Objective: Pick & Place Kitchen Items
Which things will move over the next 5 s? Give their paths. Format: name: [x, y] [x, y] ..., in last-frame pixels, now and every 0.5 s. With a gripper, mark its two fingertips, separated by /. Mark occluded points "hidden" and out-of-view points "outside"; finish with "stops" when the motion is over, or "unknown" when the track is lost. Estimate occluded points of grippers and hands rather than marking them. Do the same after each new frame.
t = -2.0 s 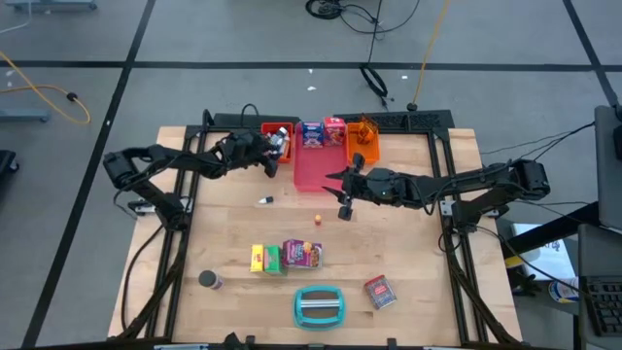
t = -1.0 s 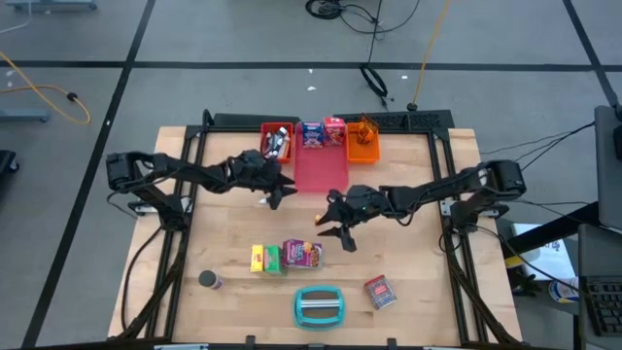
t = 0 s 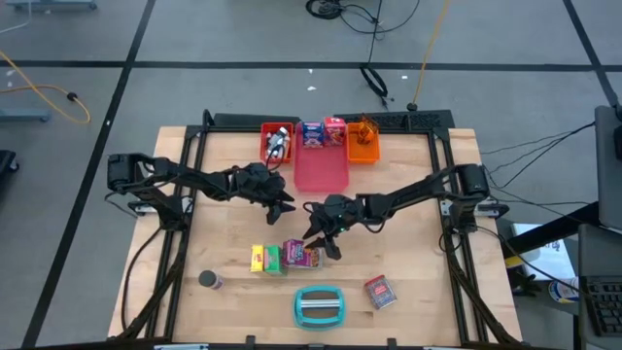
purple snack box: [302, 255] [303, 255] [304, 257] [304, 257] [304, 251] [310, 216] [316, 186] [324, 157] [327, 146] stops
robot's right gripper: [305, 248]/[303, 240] [301, 249]/[299, 241] [305, 248]/[304, 241] [309, 251]/[308, 246] [310, 242]/[309, 242] [313, 209]/[313, 209] [321, 178]/[321, 178] [335, 153]/[335, 153] [337, 143]/[337, 143] [333, 137]/[333, 137] [329, 134]/[329, 134]

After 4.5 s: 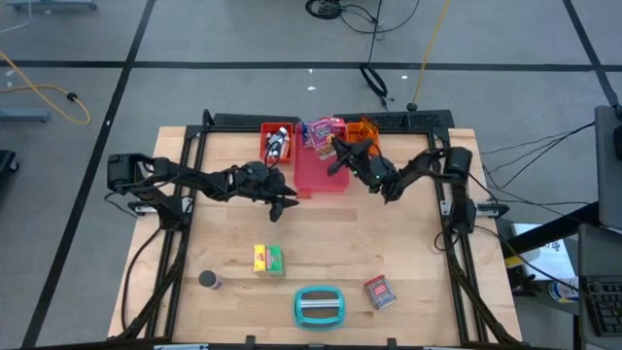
purple snack box: [323, 139] [325, 141] [328, 144] [330, 145] stops
small pink bottle with orange cap: [303, 195] [303, 195] [303, 195] [303, 195] [303, 195] [303, 195] [303, 195] [300, 198] [293, 203] [282, 188] [270, 157]
robot's left gripper: [297, 195]/[298, 203] [297, 195]/[299, 204] [297, 195]/[299, 204] [297, 195]/[299, 204] [295, 197]/[296, 206] [291, 193]/[292, 203] [296, 192]/[298, 202] [300, 197]/[301, 204] [295, 205]/[295, 207] [280, 188]/[281, 192] [267, 154]/[269, 157]
robot's right gripper: [333, 137]/[333, 137] [329, 134]/[329, 134] [326, 132]/[327, 131] [325, 132]/[330, 129] [313, 150]/[318, 145] [307, 174]/[310, 169] [307, 176]/[310, 171] [307, 177]/[310, 171] [307, 177]/[310, 171] [306, 177]/[309, 171] [304, 188]/[307, 181]

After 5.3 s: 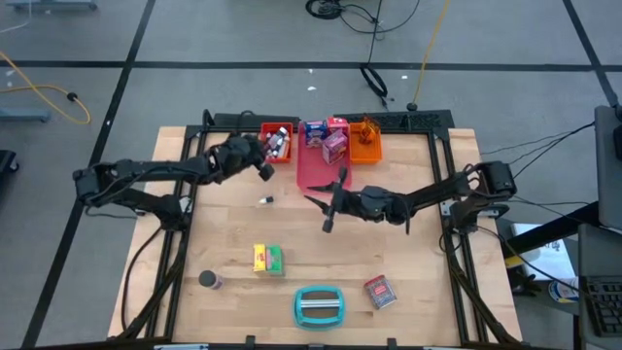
robot's left gripper: [268, 145]/[270, 147] [268, 141]/[270, 143] [271, 144]/[275, 148] [272, 144]/[279, 152] [283, 156]/[288, 165] [288, 166]/[292, 176] [288, 171]/[292, 181] stops
robot's right gripper: [305, 194]/[307, 188] [305, 204]/[307, 197] [305, 205]/[307, 198] [308, 213]/[309, 206] [333, 222]/[335, 215] [357, 254]/[357, 247] [374, 296]/[372, 286] [383, 318]/[376, 304] [388, 325]/[381, 313] [378, 317]/[377, 306] [374, 314]/[382, 302]

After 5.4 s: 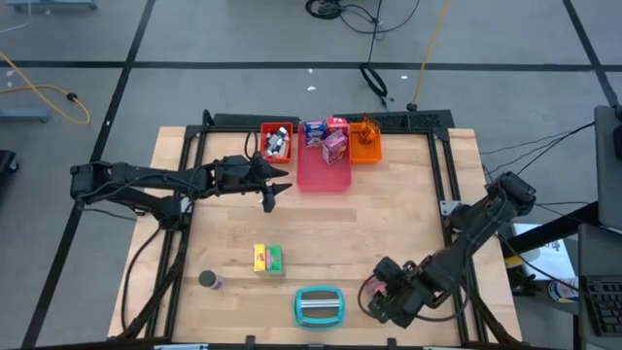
robot's right gripper: [374, 300]/[384, 290] [369, 301]/[378, 290] [369, 302]/[378, 291] [368, 303]/[377, 292] [366, 307]/[375, 296] [365, 308]/[374, 297] [365, 309]/[373, 298] stops

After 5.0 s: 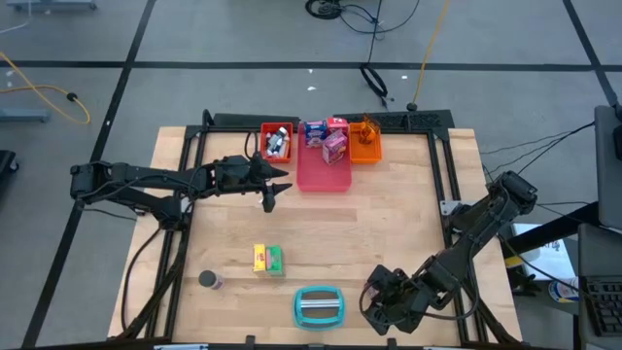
robot's right gripper: [365, 314]/[372, 302] [359, 315]/[365, 302] [361, 312]/[367, 300] [356, 318]/[360, 303] [356, 318]/[359, 302] [356, 317]/[358, 300] [353, 316]/[354, 298] [352, 319]/[351, 300] [352, 310]/[354, 289] [354, 302]/[363, 278] [359, 300]/[372, 281]

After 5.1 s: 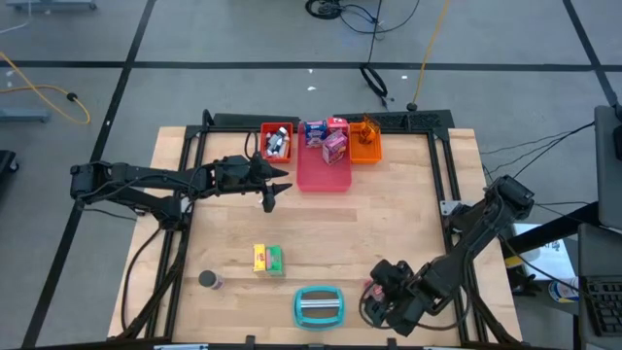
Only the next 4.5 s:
red and grey box: [380, 292] [380, 292] [380, 292] [380, 292] [380, 292] [378, 291] [368, 282] [361, 260] [347, 228] [337, 205]
robot's left gripper: [288, 174]/[292, 184] [288, 174]/[292, 184] [288, 174]/[292, 184] [288, 174]/[292, 184] [288, 174]/[292, 184] [288, 174]/[292, 184] [288, 174]/[292, 184] [289, 173]/[292, 184] [293, 166]/[296, 176] [295, 162]/[298, 173]
robot's right gripper: [362, 300]/[377, 282] [371, 298]/[389, 283] [374, 299]/[392, 285] [373, 297]/[391, 283] [370, 296]/[388, 282] [371, 296]/[384, 283] [361, 288]/[373, 273] [355, 274]/[363, 255] [340, 237]/[347, 216] [329, 206]/[338, 185]

